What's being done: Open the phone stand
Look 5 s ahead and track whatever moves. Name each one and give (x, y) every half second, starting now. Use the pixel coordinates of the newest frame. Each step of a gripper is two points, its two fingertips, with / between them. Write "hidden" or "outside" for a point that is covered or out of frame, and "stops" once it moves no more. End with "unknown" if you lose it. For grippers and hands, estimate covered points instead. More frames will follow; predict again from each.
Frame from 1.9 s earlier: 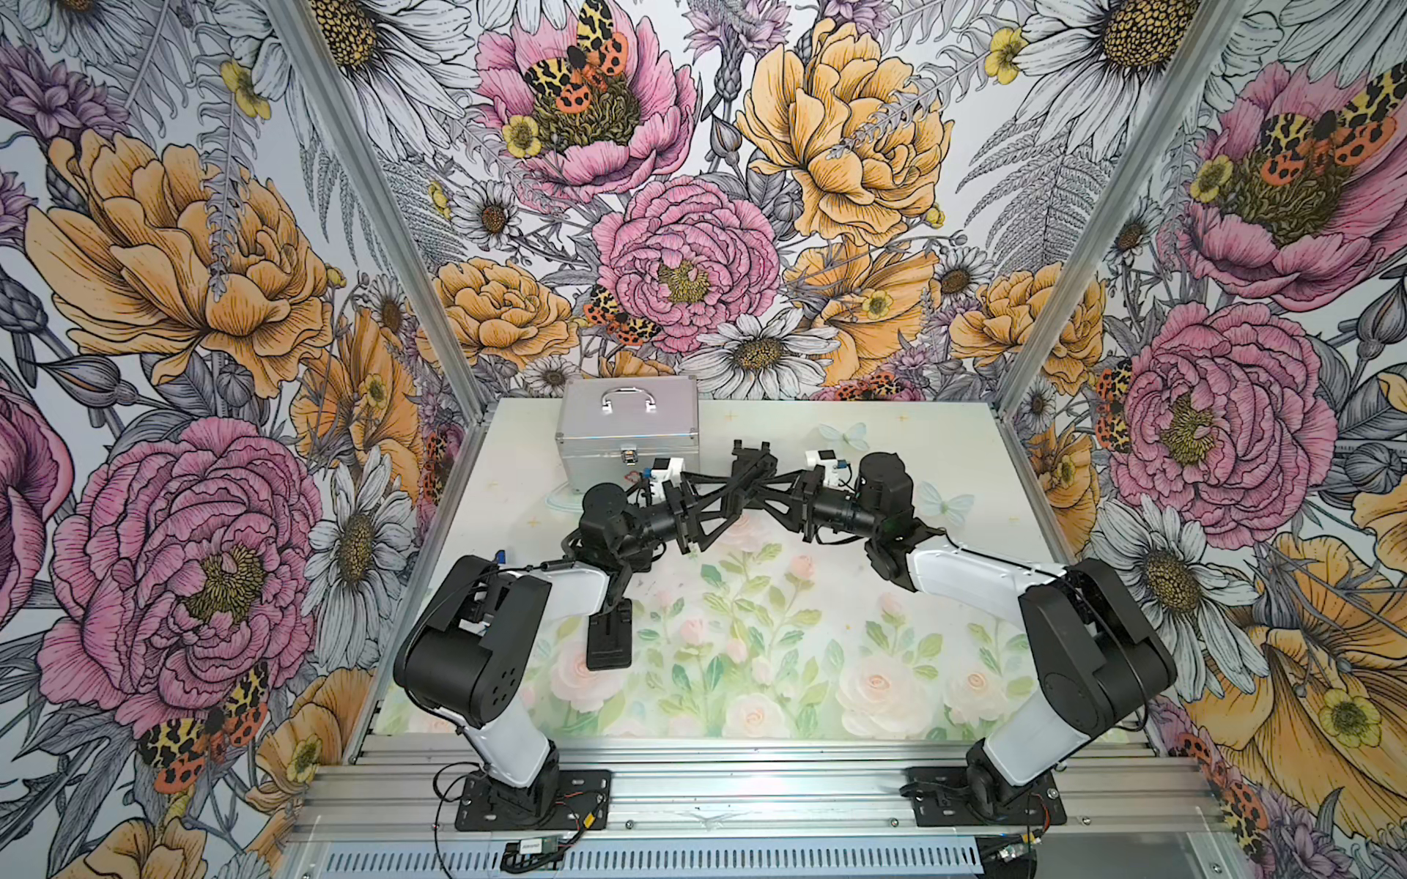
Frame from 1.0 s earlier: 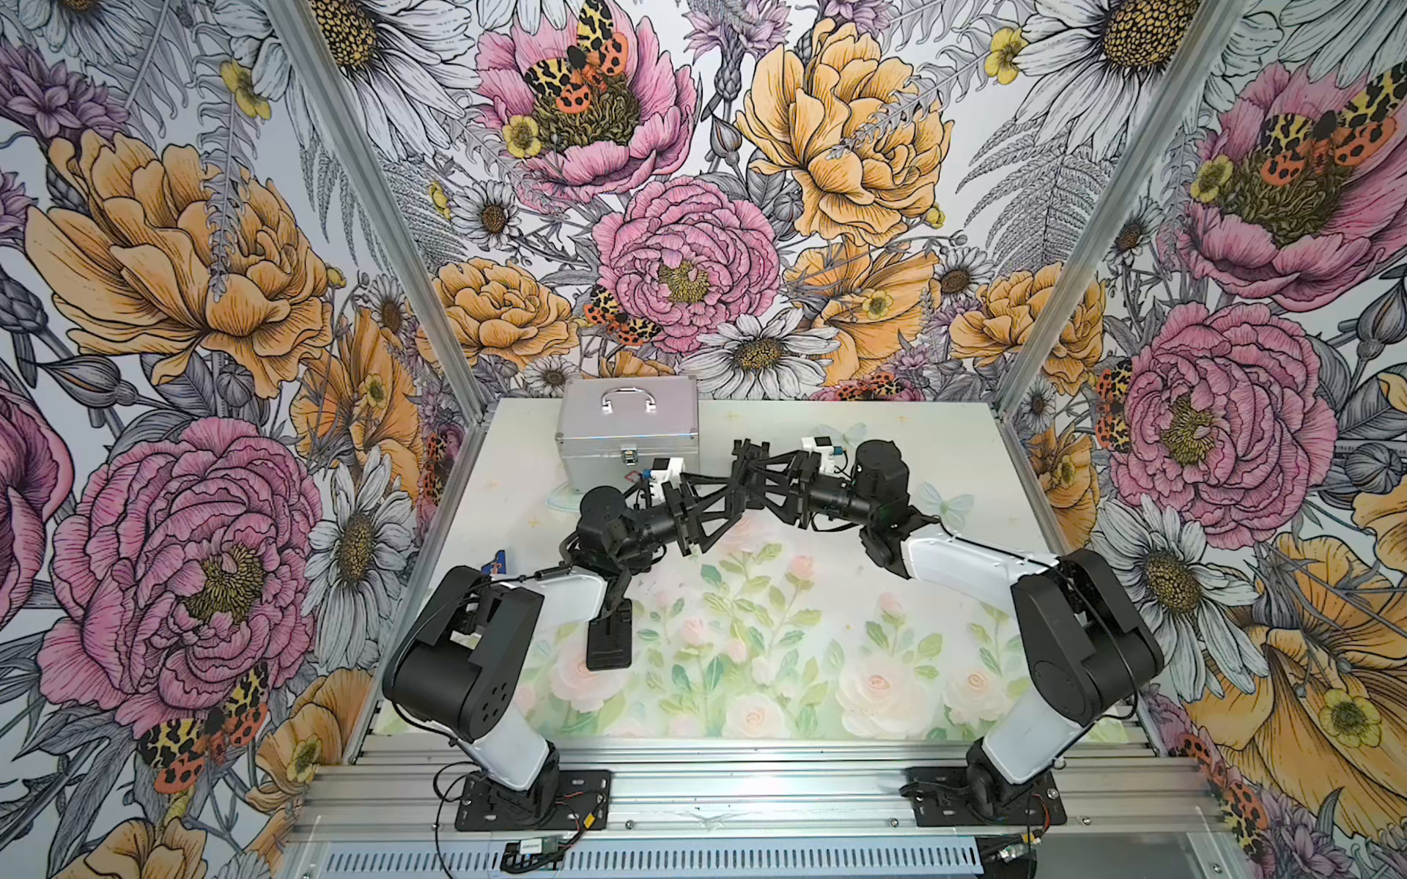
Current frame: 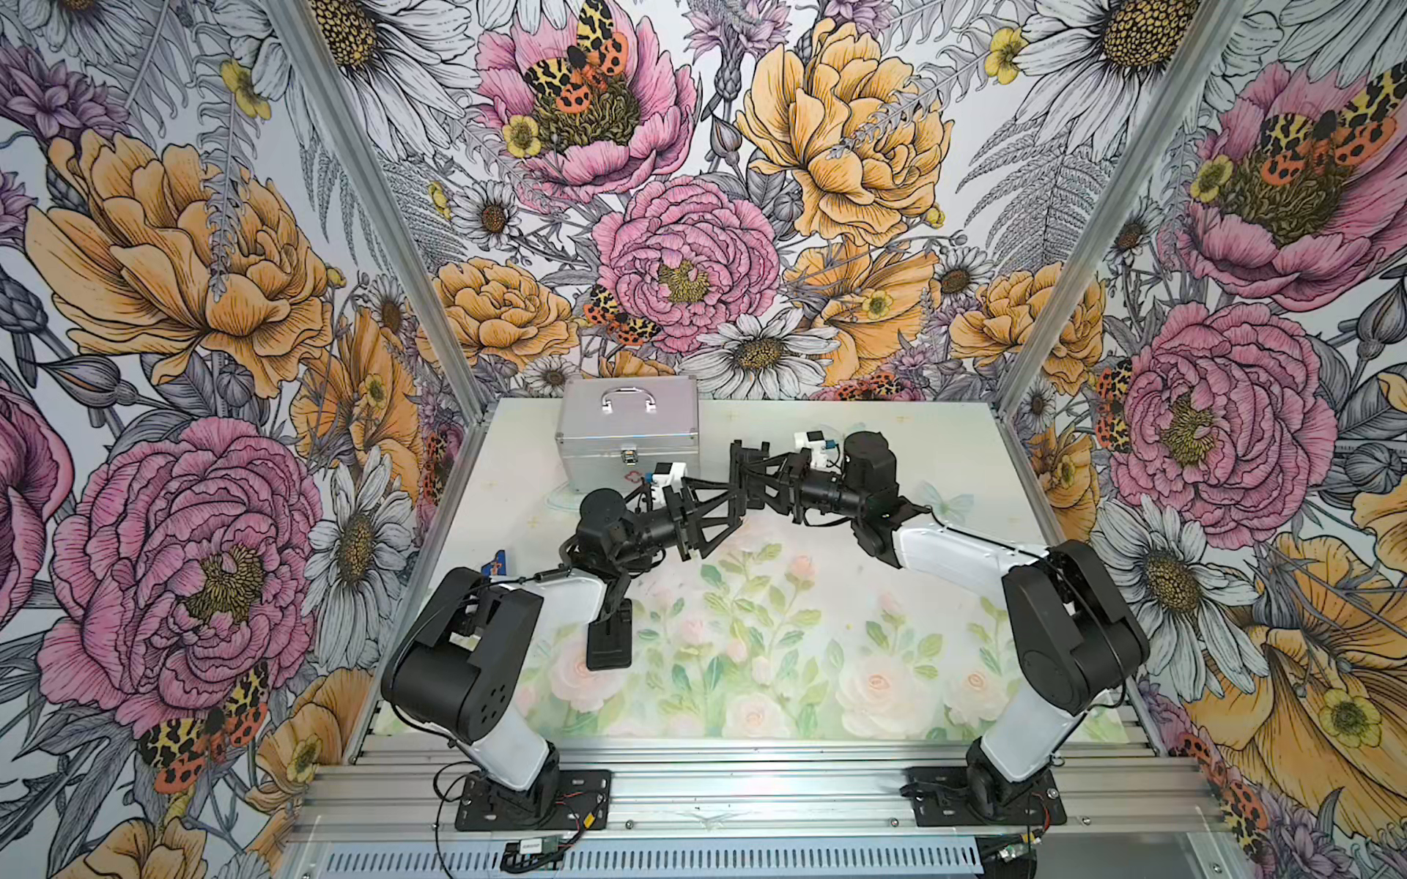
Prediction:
robot's left gripper: (742, 521)/(739, 491) (741, 525)/(738, 495) (741, 530)/(738, 491) (734, 531)/(731, 494) (731, 536)/(730, 498) (732, 535)/(731, 496) (732, 535)/(732, 505) (726, 533)/(725, 503) (713, 530)/(712, 501) stops

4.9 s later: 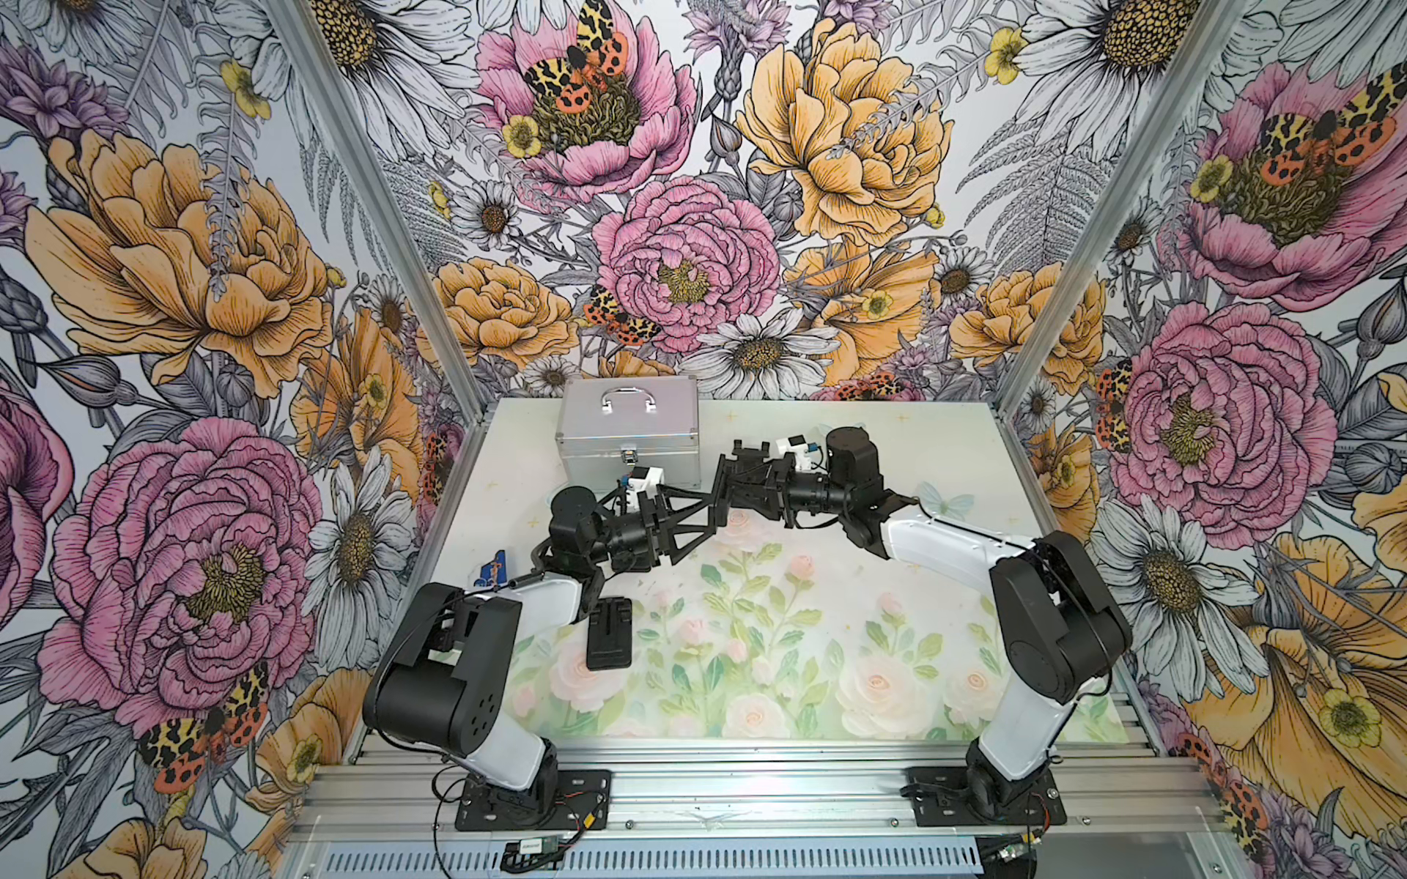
robot's left gripper: (714, 529)/(713, 500) (715, 530)/(714, 501) (715, 530)/(714, 501) (711, 529)/(710, 499) (701, 530)/(698, 501) (698, 527)/(695, 499) (698, 530)/(696, 501) (693, 529)/(691, 500) (686, 531)/(684, 502) (682, 530)/(680, 501) (671, 529)/(669, 501)
robot's right gripper: (727, 481)/(730, 492) (721, 477)/(727, 501) (718, 484)/(722, 499) (718, 487)/(721, 497) (737, 484)/(738, 493) (723, 485)/(729, 507) (709, 497)/(714, 514) (701, 499)/(704, 509) (708, 501)/(711, 512) (726, 505)/(730, 516) (756, 493)/(757, 495)

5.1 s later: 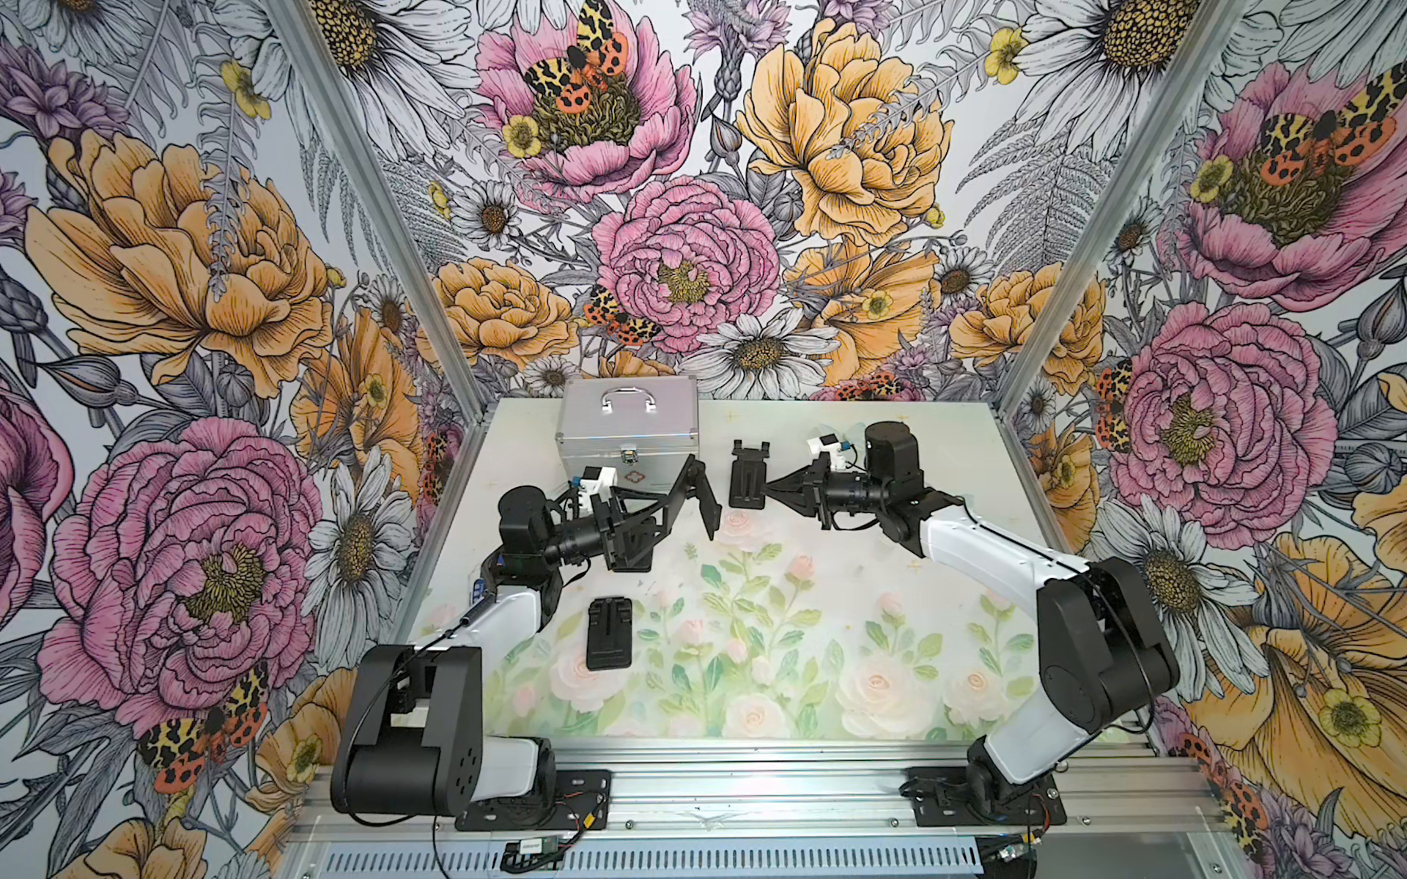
black folding phone stand: (693, 497) (697, 508) (720, 522) (723, 527) (723, 525) (715, 534) (706, 544) (700, 557) (763, 482) (825, 483) (817, 475)
robot's left gripper: (669, 529)/(668, 501) (672, 540)/(674, 513) (690, 553)/(699, 527) (690, 555)/(699, 529) (691, 557)/(701, 531) (680, 535)/(688, 511) (674, 524)/(681, 498) (675, 525)/(681, 498) (633, 477)/(651, 444) (632, 525)/(678, 501) (632, 540)/(682, 519)
robot's right gripper: (761, 489)/(761, 490) (750, 446)/(766, 458) (734, 507)/(757, 503) (725, 528)/(744, 522) (730, 523)/(732, 522) (725, 515)/(728, 514) (707, 548)/(709, 547) (694, 563)/(696, 561) (765, 486)/(766, 486) (836, 464)/(836, 466) (834, 452)/(834, 454)

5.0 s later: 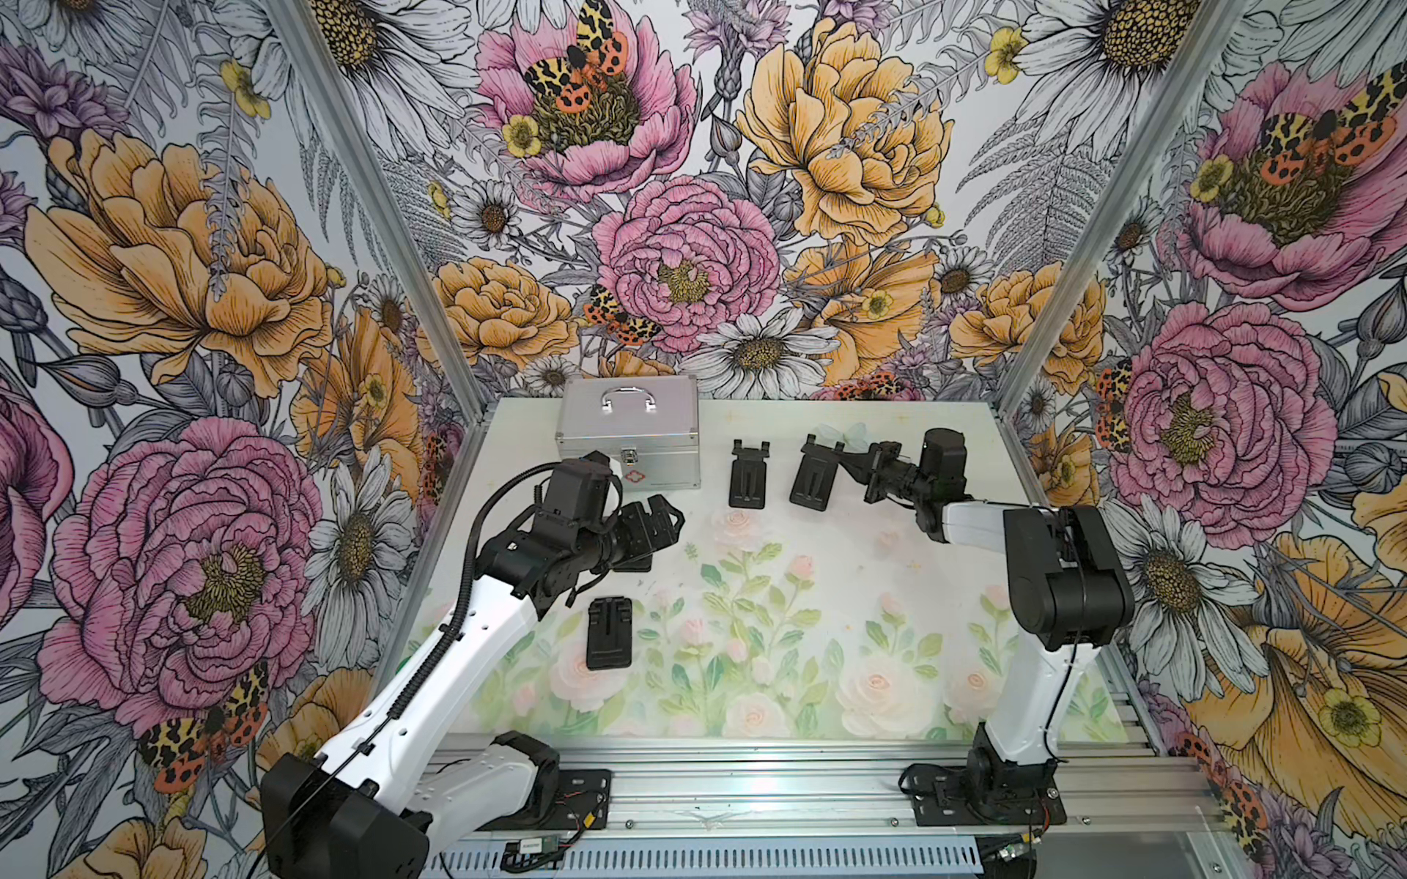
black folding phone stand: (609, 633) (609, 633) (609, 633) (609, 633) (609, 633) (609, 633) (610, 633) (628, 631) (690, 624) stops
robot's left gripper: (632, 540)/(682, 519) (631, 543)/(682, 522) (629, 550)/(680, 529) (624, 552)/(675, 531) (576, 606)/(631, 577) (574, 625)/(575, 624) (577, 632)/(579, 631) (600, 637)/(601, 636) (666, 617)/(667, 616) (620, 587)/(637, 571) (575, 619)/(617, 579)
robot's right gripper: (834, 453)/(834, 455) (835, 464)/(834, 467) (840, 456)/(831, 479) (871, 463)/(858, 508) (771, 519)/(807, 559) (716, 542)/(764, 568) (713, 538)/(761, 562) (713, 538)/(761, 562) (719, 559)/(769, 580) (708, 574)/(759, 584) (697, 627)/(729, 628)

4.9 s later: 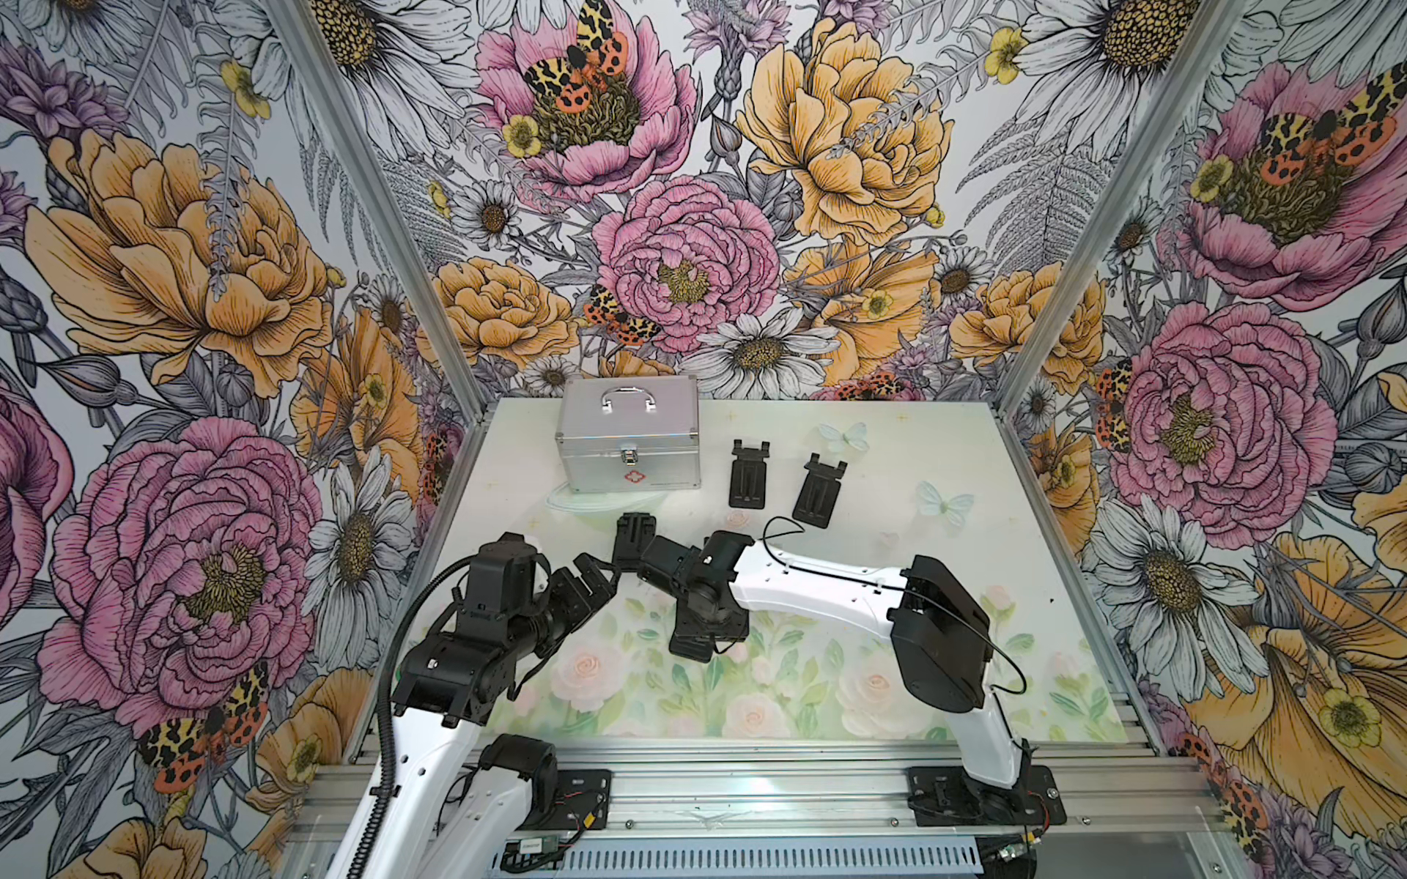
black folding phone stand: (699, 624) (699, 624) (699, 624) (697, 624) (699, 622) (711, 574) (751, 534) (762, 522) (761, 510) (754, 501) (747, 503)
robot's left gripper: (576, 612)/(618, 571) (574, 639)/(618, 598) (575, 643)/(618, 603) (574, 645)/(617, 605) (575, 648)/(618, 608) (578, 624)/(625, 587) (644, 562)/(687, 536) (713, 537)/(737, 507) (733, 539)/(738, 506) stops
robot's right gripper: (695, 626)/(728, 628) (686, 614)/(716, 615) (685, 618)/(712, 618) (686, 622)/(710, 622) (692, 621)/(705, 621) (709, 574)/(723, 575) (748, 533)/(760, 538) (766, 517)/(772, 526) (768, 507)/(769, 517) (761, 500)/(762, 510) (753, 505)/(753, 514)

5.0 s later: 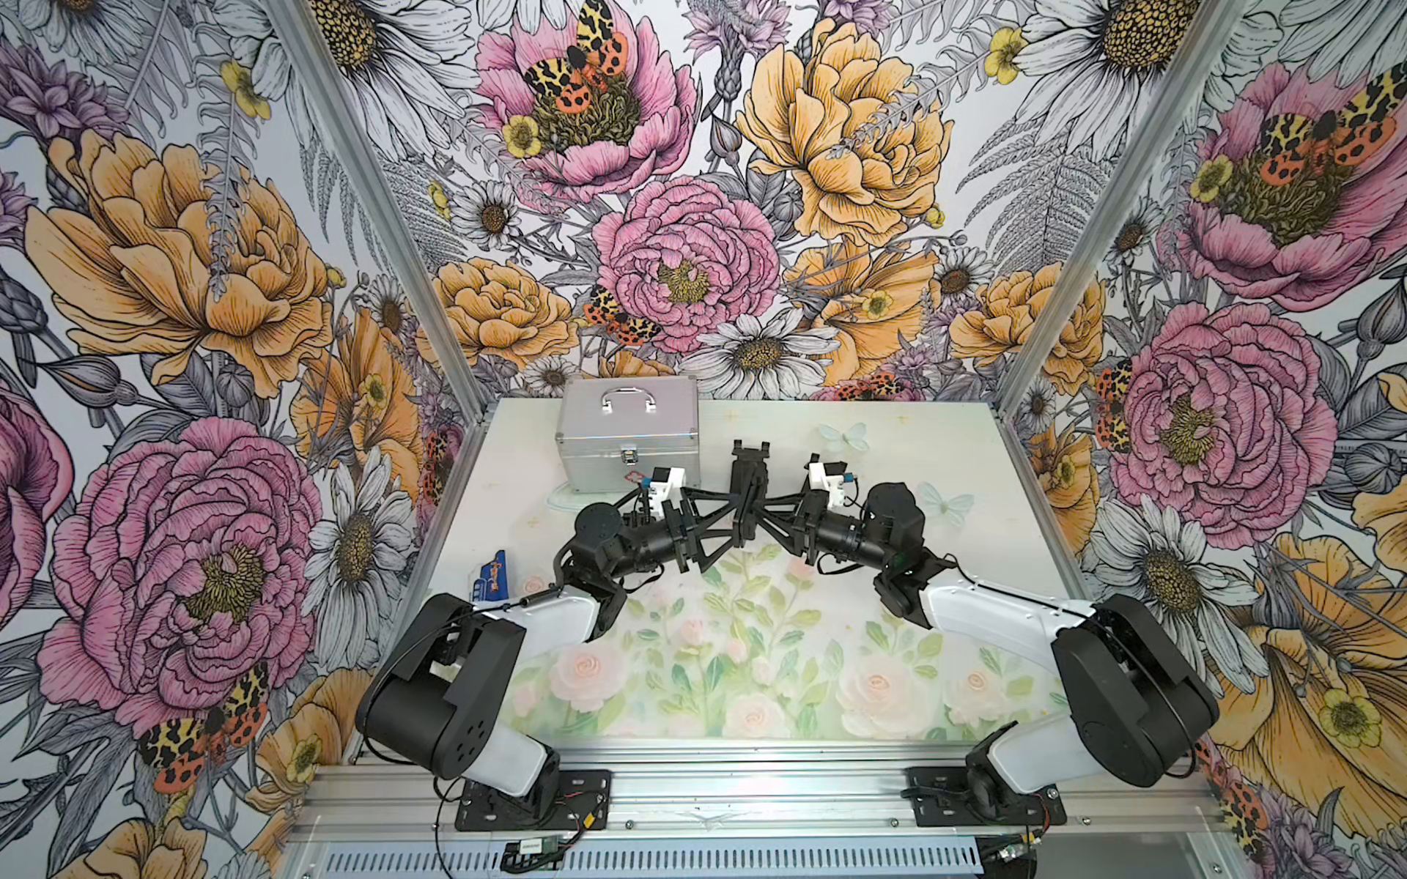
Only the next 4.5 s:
black folding phone stand: (747, 503) (743, 503) (739, 503) (735, 505) (722, 505) (714, 502) (714, 517) (718, 531) stops
robot's left gripper: (741, 534)/(740, 502) (740, 532)/(739, 506) (736, 533)/(735, 504) (728, 533)/(727, 506) (698, 524)/(695, 498) (692, 522)/(688, 496) (683, 531)/(690, 506) (683, 548)/(696, 522) stops
robot's right gripper: (753, 505)/(753, 514) (752, 504)/(752, 513) (745, 503)/(746, 512) (742, 502)/(743, 511) (748, 509)/(749, 518) (751, 498)/(754, 518) (750, 470)/(774, 481) (737, 527)/(761, 525) (726, 536)/(741, 534) (729, 533)/(731, 533)

